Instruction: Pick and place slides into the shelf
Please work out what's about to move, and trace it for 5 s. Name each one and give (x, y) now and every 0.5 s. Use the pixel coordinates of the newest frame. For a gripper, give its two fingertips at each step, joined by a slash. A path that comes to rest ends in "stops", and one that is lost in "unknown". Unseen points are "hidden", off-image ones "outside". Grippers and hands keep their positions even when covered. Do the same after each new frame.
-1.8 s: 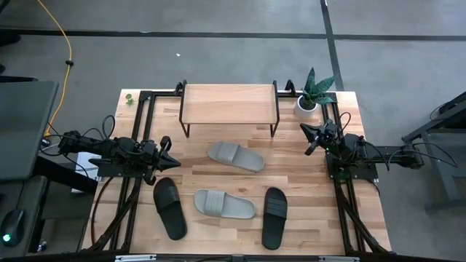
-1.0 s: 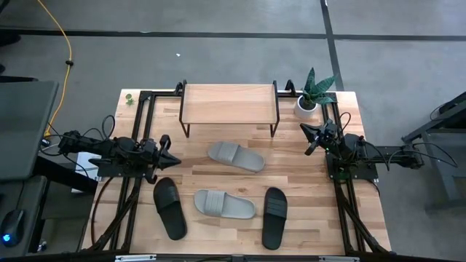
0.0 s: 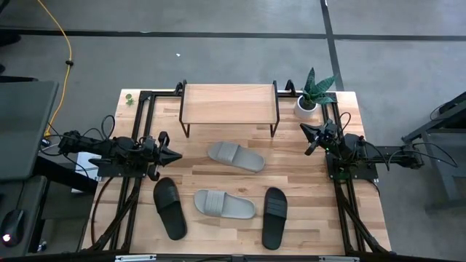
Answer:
robot's left gripper: (182, 157)/(182, 157) (181, 150)/(181, 150) (180, 149)/(180, 149) (178, 147)/(178, 147) (188, 149)/(188, 149) (203, 155)/(203, 155) (204, 151)/(204, 151) (205, 162)/(205, 162) (203, 176)/(203, 176) stops
robot's right gripper: (300, 124)/(300, 124) (297, 129)/(297, 129) (297, 132)/(297, 132) (301, 131)/(301, 130) (300, 125)/(300, 125) (286, 122)/(286, 122) (285, 120)/(285, 120) (275, 140)/(275, 140) (263, 156)/(263, 156) (265, 170)/(265, 170) (270, 186)/(270, 186)

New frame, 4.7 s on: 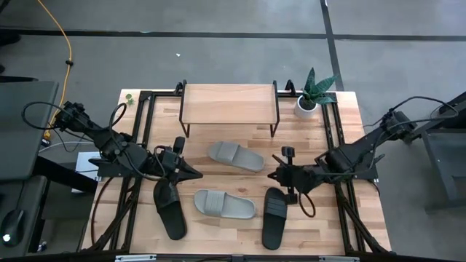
robot's right gripper: (268, 177)/(268, 177) (267, 196)/(267, 196) (263, 212)/(263, 212) (272, 223)/(272, 223) (275, 227)/(275, 218) (276, 222)/(276, 213) (275, 218)/(276, 210) (275, 215)/(276, 207) (275, 210)/(277, 203) (274, 208)/(275, 200) (276, 206)/(276, 204)

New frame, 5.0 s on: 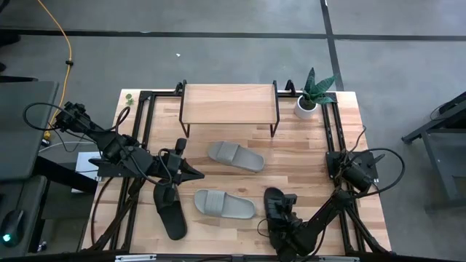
black slide sandal: (277, 218) (277, 218) (280, 210) (276, 205) (273, 180) (270, 161) (266, 142) (262, 123) (261, 112) (261, 105) (258, 105)
robot's right gripper: (276, 206)/(276, 204) (276, 204)/(276, 204) (278, 195)/(278, 195) (275, 188)/(275, 188) (272, 164)/(272, 164) (274, 140)/(274, 140) (268, 123)/(268, 123) (261, 108)/(261, 108) (261, 98)/(261, 98) (261, 91)/(261, 91) (258, 93)/(258, 93)

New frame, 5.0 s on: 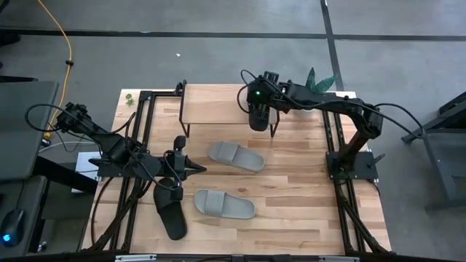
black slide sandal: (258, 105) (261, 105) (263, 104) (265, 102) (266, 101) (267, 103) (268, 104) (268, 106) (268, 109) stops
robot's right gripper: (258, 93)/(258, 93) (260, 93)/(260, 93) (263, 94)/(263, 94) (264, 90)/(264, 90) (267, 91)/(267, 91) (268, 94)/(269, 92) (268, 98)/(270, 92) (269, 100)/(270, 93) (267, 103)/(268, 95) stops

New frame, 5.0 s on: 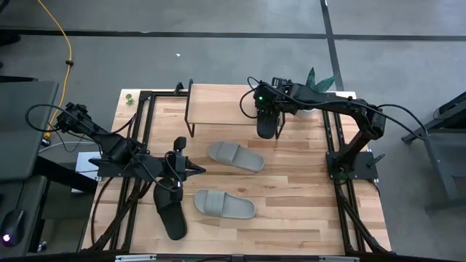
robot's left gripper: (206, 171)/(206, 171) (206, 170)/(206, 170) (206, 170)/(206, 170) (203, 168)/(203, 168) (196, 168)/(196, 168) (182, 182)/(182, 182) (177, 190)/(177, 190) (168, 192)/(168, 192) (169, 211)/(169, 211) (169, 216)/(169, 216) (166, 212)/(166, 212)
robot's right gripper: (269, 106)/(270, 98) (271, 103)/(273, 95) (270, 111)/(271, 102) (264, 125)/(265, 117) (259, 139)/(260, 131) (254, 149)/(255, 140) (247, 151)/(249, 142) (248, 157)/(249, 148) (247, 153)/(249, 144) (247, 153)/(248, 144) (244, 156)/(246, 147)

